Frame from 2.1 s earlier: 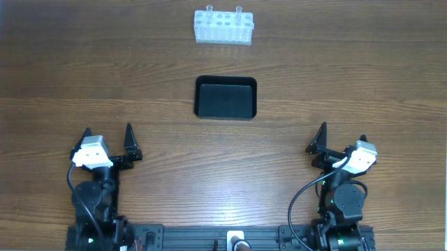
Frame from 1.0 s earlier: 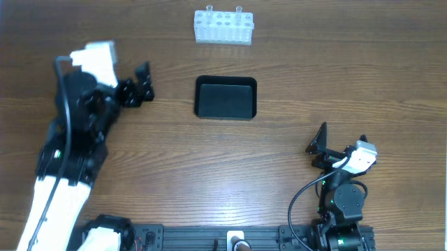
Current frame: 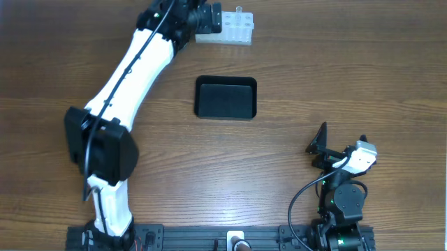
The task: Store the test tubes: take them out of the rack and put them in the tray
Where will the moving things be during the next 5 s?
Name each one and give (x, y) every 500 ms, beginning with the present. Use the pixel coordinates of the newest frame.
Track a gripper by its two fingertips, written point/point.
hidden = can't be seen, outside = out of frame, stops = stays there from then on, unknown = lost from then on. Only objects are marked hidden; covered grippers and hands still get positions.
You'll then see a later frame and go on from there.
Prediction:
clear test tube: hidden hidden hidden hidden hidden hidden hidden hidden hidden (212, 21) (210, 42)
robot's left gripper: (181, 13)/(217, 12) (191, 12)/(223, 14) (196, 9)/(227, 11) (200, 10)/(227, 12) (202, 11)/(225, 13) (208, 13)/(220, 14) (211, 15)/(215, 16) (211, 16)/(215, 16) (211, 11)/(215, 12) (215, 10)/(218, 10) (209, 9)/(213, 9)

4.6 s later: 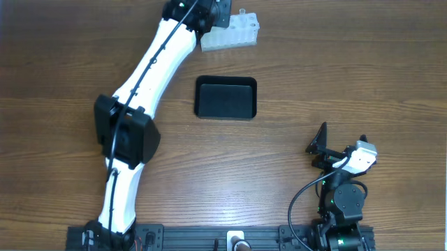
clear test tube: (212, 21) (210, 48) (209, 67) (208, 82) (207, 92) (206, 95) (206, 98) (206, 99) (205, 100) stops
robot's left gripper: (214, 4)/(218, 5) (207, 23)/(211, 23) (205, 70)/(209, 69) (205, 84)/(209, 84) (209, 80)/(213, 80) (207, 80)/(210, 80) (207, 86)/(210, 85) (208, 87)/(211, 87) (205, 88)/(214, 87) (206, 51)/(225, 50) (205, 10)/(231, 8)

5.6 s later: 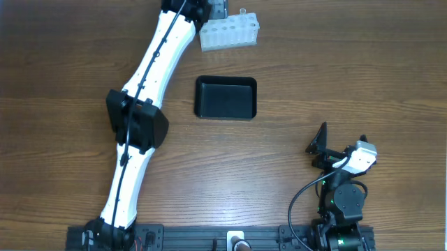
clear test tube: (213, 24) (213, 24) hidden hidden hidden (213, 18) (207, 20) (201, 31) (205, 69) (208, 90) (209, 95)
robot's left gripper: (198, 3)/(222, 1) (203, 5)/(226, 4) (204, 12)/(226, 11) (214, 12)/(217, 12) (215, 12)/(218, 12) (215, 4)/(218, 4) outside (200, 12)/(204, 12) (206, 60)/(209, 59) (210, 75)/(214, 75) (212, 80)/(215, 80)

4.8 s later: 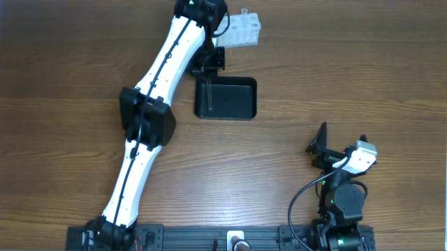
clear test tube: (209, 94) (209, 96) (212, 98) (219, 100) (223, 100) stops
robot's left gripper: (212, 79)/(215, 78) (212, 82)/(215, 82) (212, 82)/(217, 82) (214, 84)/(224, 84) (204, 46)/(236, 42) (179, 20)/(219, 15) (140, 46)/(180, 38) (98, 66)/(137, 54) (85, 92)/(120, 85) (83, 108)/(116, 105) (92, 120)/(123, 114)

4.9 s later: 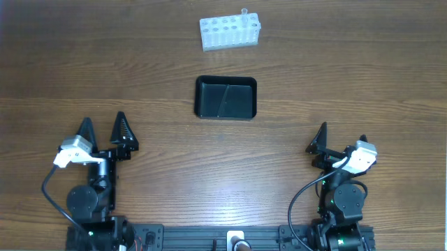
robot's left gripper: (88, 117)/(120, 111) (99, 130)/(128, 122) (97, 129)/(130, 123) stops
robot's right gripper: (326, 123)/(361, 134) (325, 123)/(361, 134) (325, 123)/(361, 134) (325, 123)/(361, 134) (325, 123)/(361, 134) (325, 123)/(361, 134) (322, 124)/(358, 134) (322, 132)/(365, 135) (309, 93)/(356, 88) (285, 35)/(334, 30) (257, 10)/(301, 6)

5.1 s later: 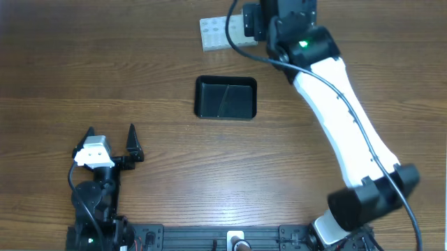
robot's right gripper: (255, 11)/(297, 7) (244, 15)/(280, 11) (237, 16)/(271, 13) (237, 13)/(269, 12) (234, 19)/(263, 16) (229, 19)/(257, 14) (232, 21)/(253, 17) (235, 24)/(252, 21) (239, 23)/(248, 21) stops

